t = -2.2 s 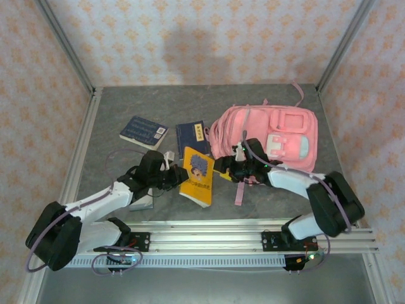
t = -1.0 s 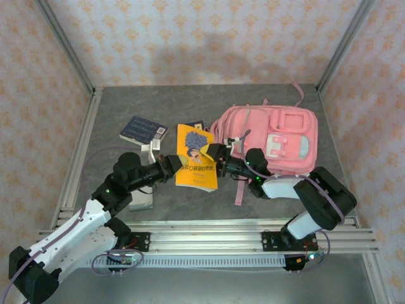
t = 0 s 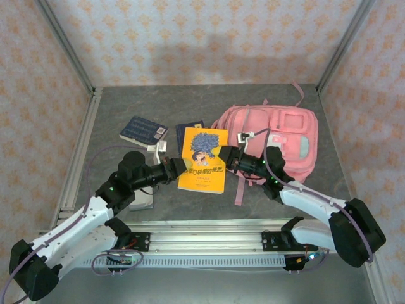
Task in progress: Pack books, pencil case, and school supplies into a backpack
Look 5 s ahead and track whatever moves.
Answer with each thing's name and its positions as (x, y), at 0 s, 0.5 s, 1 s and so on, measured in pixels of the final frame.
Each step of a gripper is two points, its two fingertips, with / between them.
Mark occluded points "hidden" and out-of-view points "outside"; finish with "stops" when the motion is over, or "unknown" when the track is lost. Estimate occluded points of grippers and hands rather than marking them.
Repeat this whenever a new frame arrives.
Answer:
yellow illustrated book: (204, 160) (210, 159) (222, 153) (231, 144) (231, 142) (231, 142) (214, 143) (178, 143) (170, 149) (170, 151) (187, 149)
pink backpack: (265, 144) (265, 144) (265, 144) (265, 144) (265, 144) (265, 144) (265, 144) (265, 144) (265, 144) (265, 144) (258, 149)
robot's left gripper: (191, 165)/(192, 164) (194, 165)/(195, 164) (188, 166)/(196, 160) (194, 166)/(201, 160) (212, 162)/(219, 157) (220, 155)/(223, 152) (218, 156)/(219, 155) (172, 155)/(174, 155) (164, 160)/(166, 159) (164, 160)/(166, 159) (179, 154)/(182, 153)
robot's right gripper: (210, 159)/(210, 159) (211, 160)/(211, 161) (228, 152)/(228, 152) (233, 144)/(234, 145) (233, 142)/(233, 143) (233, 143)/(233, 145) (233, 145)/(234, 149) (235, 139)/(246, 141) (230, 122)/(241, 124) (232, 129)/(232, 129) (231, 130)/(231, 130)

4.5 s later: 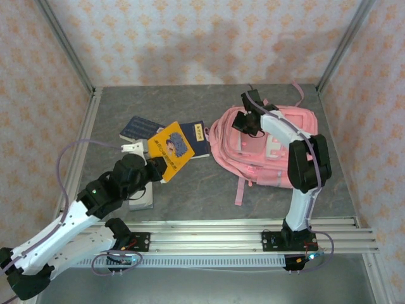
yellow illustrated book: (170, 151) (187, 149) (202, 141) (211, 136) (215, 137) (219, 140) (222, 143) (232, 145) (249, 148) (262, 150) (262, 151)
pink backpack: (265, 144) (258, 149) (259, 149) (262, 149) (268, 149) (267, 148) (265, 147) (263, 147) (260, 148) (258, 148) (257, 148)
robot's left gripper: (164, 159)/(166, 159) (180, 153)/(182, 153) (199, 146)/(201, 145) (209, 141)/(210, 140) (212, 143)/(214, 142) (212, 144)/(213, 143) (214, 149)/(215, 148) (225, 141)/(226, 140) (252, 144)/(253, 143) (259, 147)/(266, 143) (244, 146)/(258, 143)
robot's right gripper: (232, 129)/(232, 129) (231, 130)/(231, 130) (230, 132)/(231, 132) (230, 126)/(239, 125) (220, 138)/(228, 137) (227, 134)/(227, 134) (241, 122)/(241, 122) (242, 124)/(242, 124) (240, 122)/(240, 122) stops

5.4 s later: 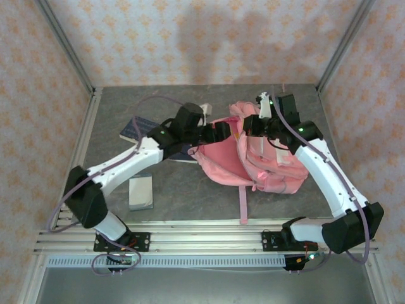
pink backpack: (254, 149) (271, 149) (274, 150) stops
small white notepad: (141, 193) (141, 193) (141, 193) (144, 190) (161, 183) (176, 184) (177, 184) (177, 184) (177, 184) (180, 184) (183, 182)
robot's left gripper: (218, 134)/(233, 132) (187, 131)/(202, 127) (156, 157)/(171, 149) (146, 179)/(158, 171) (175, 172)/(187, 168) (184, 179)/(194, 177) (153, 177)/(165, 173) (158, 171)/(169, 167) (163, 175)/(174, 171) (165, 179)/(174, 176) (169, 179)/(175, 177)
robot's right gripper: (239, 125)/(239, 125) (240, 129)/(242, 129) (229, 131)/(240, 127) (212, 155)/(222, 151) (212, 160)/(221, 156) (213, 162)/(221, 160) (193, 179)/(200, 178) (190, 189)/(196, 188) (194, 189)/(200, 188) (191, 186)/(199, 186) (186, 185)/(191, 187)

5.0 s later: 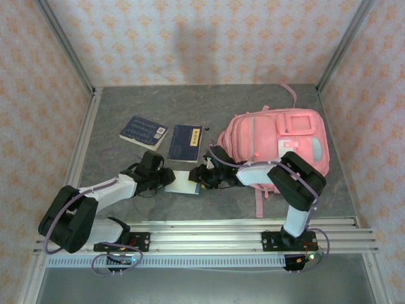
pink backpack: (274, 150) (274, 150) (274, 150) (274, 150) (274, 150) (274, 150) (274, 150) (274, 150) (272, 151) (267, 153) (261, 157)
small white notepad: (183, 182) (182, 179) (192, 169) (201, 168) (203, 168) (201, 169) (194, 171) (187, 173) (187, 171) (193, 166) (230, 153)
robot's left gripper: (169, 179)/(175, 177) (171, 178)/(176, 176) (171, 167)/(183, 164) (181, 163)/(186, 164) (189, 170)/(191, 171) (184, 168)/(184, 168) (176, 174)/(177, 174) (175, 177)/(176, 176) (175, 177)/(177, 176) (184, 169)/(185, 168) (221, 154)/(222, 153)
robot's right gripper: (186, 185)/(192, 187) (187, 183)/(188, 183) (199, 169)/(200, 169) (212, 176)/(212, 175) (212, 175)/(213, 173) (218, 162)/(226, 157) (229, 147)/(243, 145) (218, 142)/(226, 141) (222, 140)/(222, 140) (229, 136)/(229, 136) (236, 137)/(236, 137)

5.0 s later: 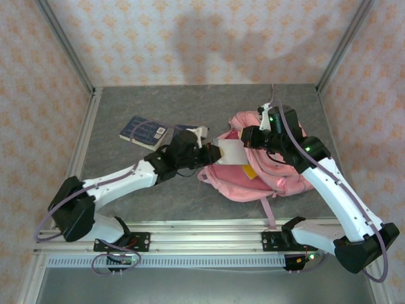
pink backpack: (261, 157) (258, 155) (260, 156) (264, 156) (276, 156) stops
navy book with yellow title label: (186, 144) (186, 144) (186, 144) (186, 144) (186, 144) (186, 144) (186, 148) (189, 168) (192, 181) (191, 181) (188, 182)
small white notepad: (232, 152) hidden hidden (248, 161) hidden hidden hidden hidden hidden hidden hidden
robot's left gripper: (223, 153)/(224, 153) (259, 149)/(262, 148) (249, 150)/(261, 147) (216, 156)/(230, 157) (166, 166)/(181, 165) (157, 176)/(172, 174) (156, 175)/(171, 173) (157, 176)/(172, 172) (170, 179)/(183, 176) stops
robot's right gripper: (236, 137)/(236, 137) (232, 132)/(232, 132) (236, 129)/(236, 129) (241, 132)/(241, 132) (225, 136)/(236, 134) (188, 144)/(188, 144) (184, 149)/(184, 149) (188, 175)/(188, 175) (195, 184)/(199, 182) (203, 181)/(206, 180) (198, 180)/(199, 180)

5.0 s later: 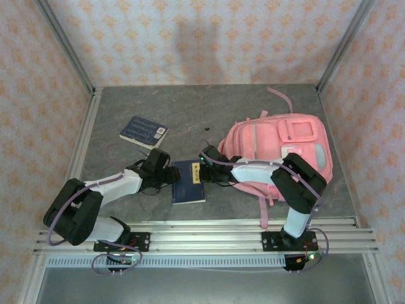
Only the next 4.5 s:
navy book with yellow title label: (188, 182) (190, 180) (193, 177) (193, 177) (190, 172) (192, 166) (198, 166) (204, 160) (209, 146) (208, 138)
robot's left gripper: (171, 179)/(181, 176) (176, 178)/(186, 176) (178, 178)/(187, 175) (185, 176)/(193, 173) (186, 170)/(187, 170) (186, 165)/(187, 165) (193, 167)/(193, 167) (192, 165)/(194, 167) (181, 157)/(187, 156) (191, 155)/(197, 154)
robot's right gripper: (198, 180)/(199, 180) (197, 178)/(199, 178) (198, 177)/(199, 176) (197, 177)/(198, 177) (208, 173)/(212, 173) (204, 166)/(211, 164) (204, 166)/(205, 165) (210, 161)/(210, 161) (217, 144)/(217, 144) (215, 139)/(215, 139)

